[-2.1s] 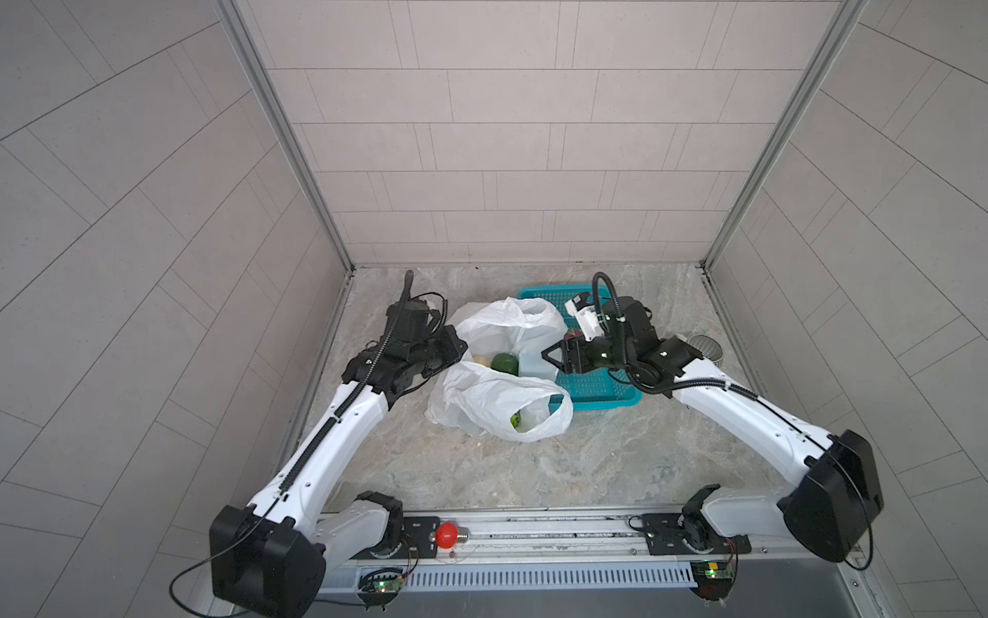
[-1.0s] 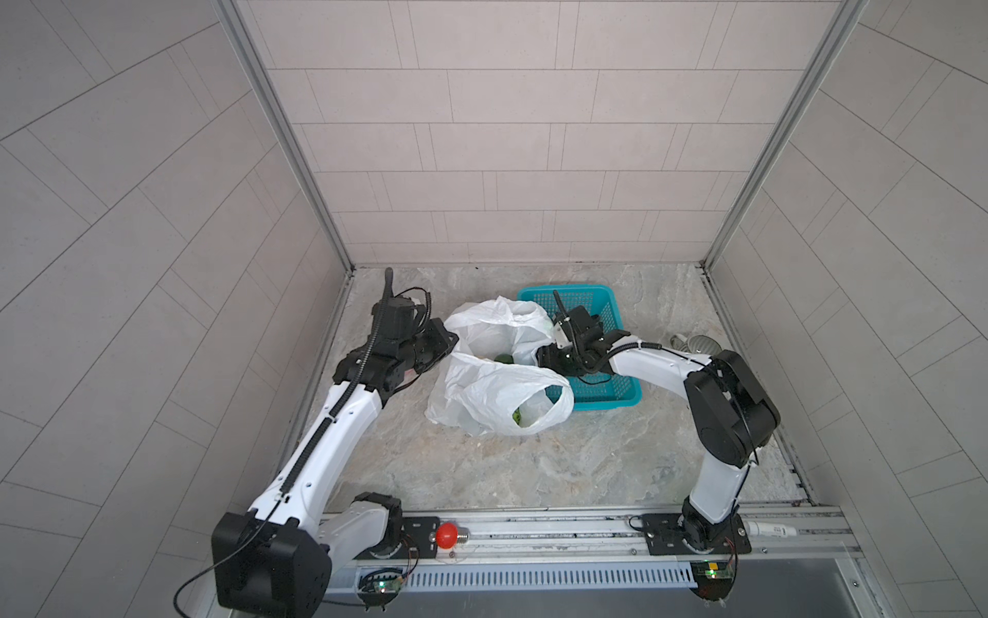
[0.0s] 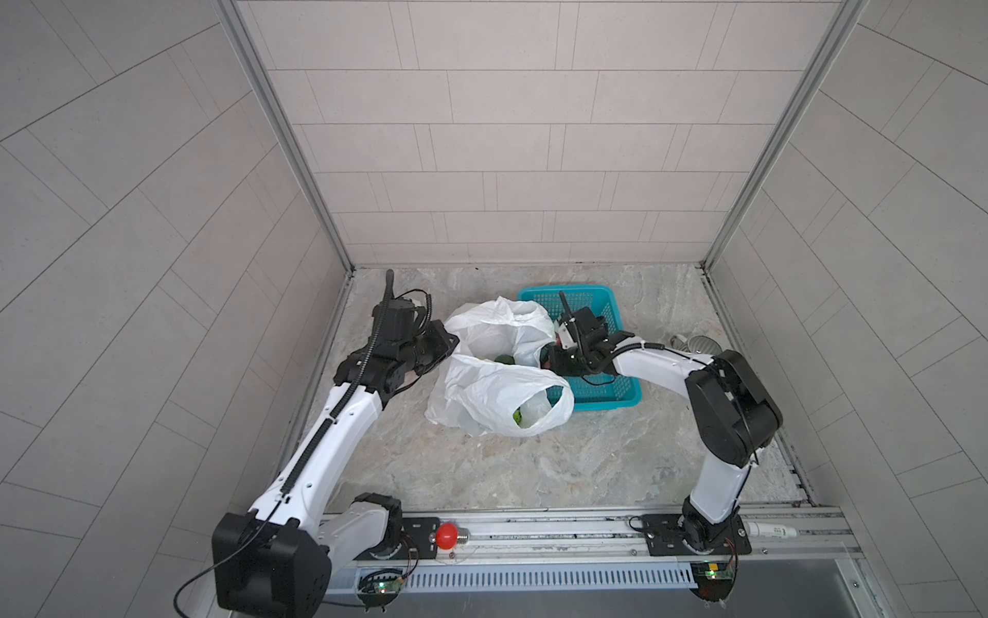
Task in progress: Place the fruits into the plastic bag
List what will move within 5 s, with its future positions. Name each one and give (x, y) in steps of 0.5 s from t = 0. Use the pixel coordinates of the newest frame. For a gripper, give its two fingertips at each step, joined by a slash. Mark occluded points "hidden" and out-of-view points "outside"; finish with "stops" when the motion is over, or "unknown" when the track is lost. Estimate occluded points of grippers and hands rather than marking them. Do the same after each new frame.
red dragon fruit: hidden (571, 340) hidden hidden hidden (571, 340) (571, 345) (570, 364) stops
small red-orange fruit: (550, 362) (566, 356) (517, 356) (476, 349) hidden hidden hidden hidden hidden hidden hidden
right gripper: (542, 354)/(550, 371) (558, 350)/(568, 367) (510, 353)/(520, 367) (468, 347)/(484, 360) (505, 341)/(523, 358) (569, 328)/(582, 345) (566, 316)/(577, 327) (563, 341)/(579, 353) (556, 354)/(565, 366) (546, 348)/(555, 362) (554, 341)/(562, 353)

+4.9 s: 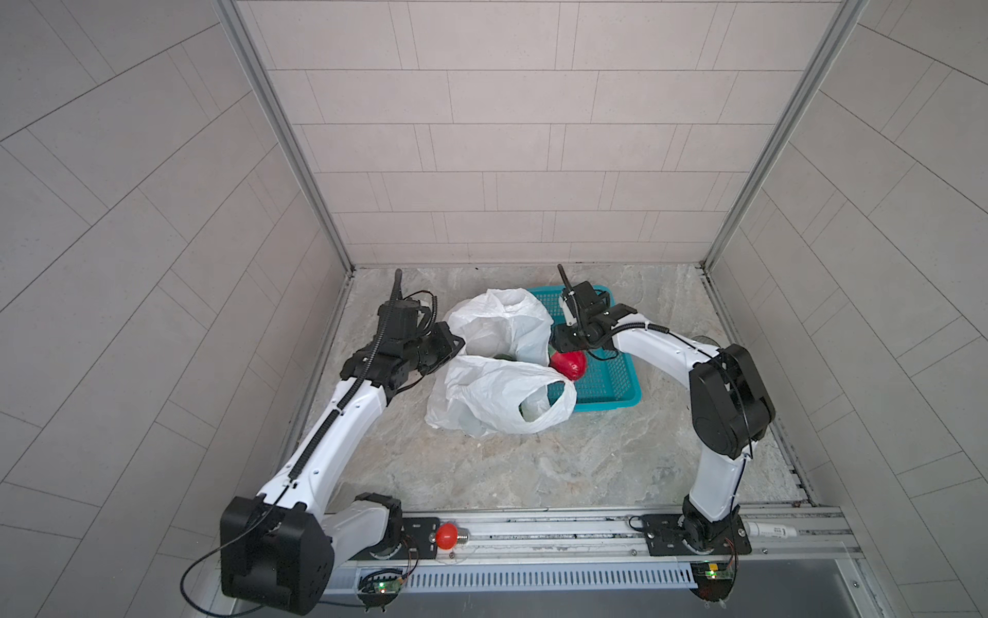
red dragon fruit: (568, 362) (577, 372) (587, 375) (590, 352) (588, 359) (583, 382) (556, 376) (523, 361) (502, 361) stops
right gripper: (550, 340)/(557, 352) (570, 348)/(579, 358) (579, 349)/(588, 360) (587, 327)/(596, 341) (583, 333)/(597, 347) (574, 355)/(590, 369) (547, 351)/(564, 364) (512, 339)/(528, 350) (486, 338)/(501, 350) (477, 337)/(492, 354) (503, 338)/(523, 356)

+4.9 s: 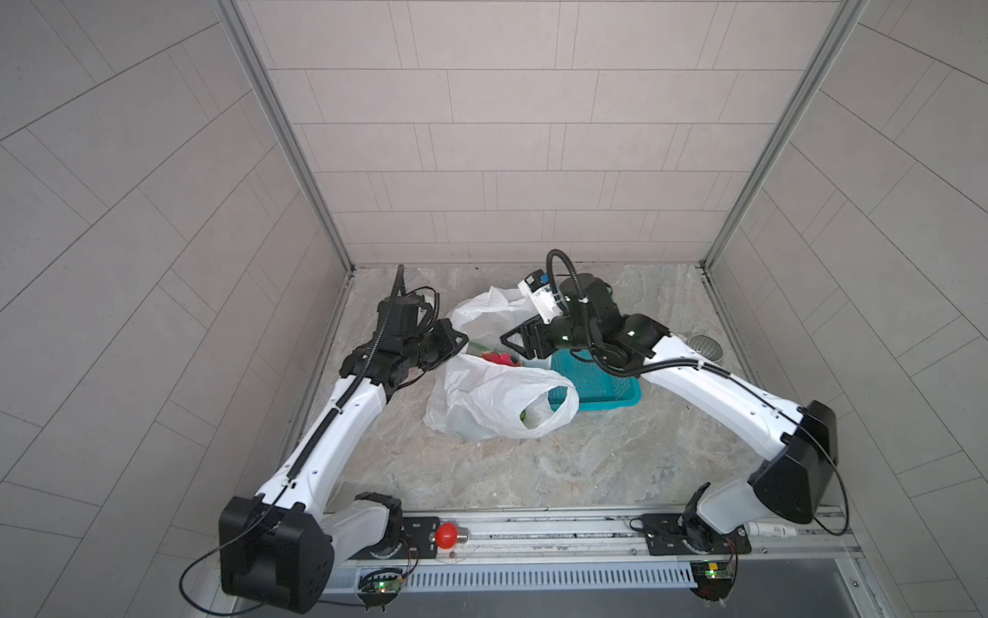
teal plastic basket: (579, 346) (579, 346) (579, 346) (579, 346) (579, 346) (580, 346) (580, 346) (584, 345) (593, 340) (602, 337) (603, 336)
red dragon fruit: (497, 363) (497, 363) (497, 362) (494, 358) (491, 354) (496, 354) (500, 354) (502, 355) (516, 363) stops
left gripper: (468, 337)/(466, 343) (468, 337)/(466, 343) (465, 335)/(464, 341) (452, 323)/(450, 330) (438, 312)/(437, 318) (450, 305)/(448, 325) (462, 298)/(459, 332) (367, 343)/(392, 343) (358, 354)/(384, 352) (377, 352)/(412, 351) (386, 350)/(428, 349)
right gripper: (500, 338)/(522, 357) (512, 334)/(529, 350) (522, 327)/(536, 341) (523, 310)/(535, 324) (523, 294)/(534, 307) (571, 304)/(580, 321) (619, 314)/(625, 334) (642, 360)/(648, 380) (644, 349)/(650, 369) (640, 352)/(647, 371) (637, 353)/(645, 372)

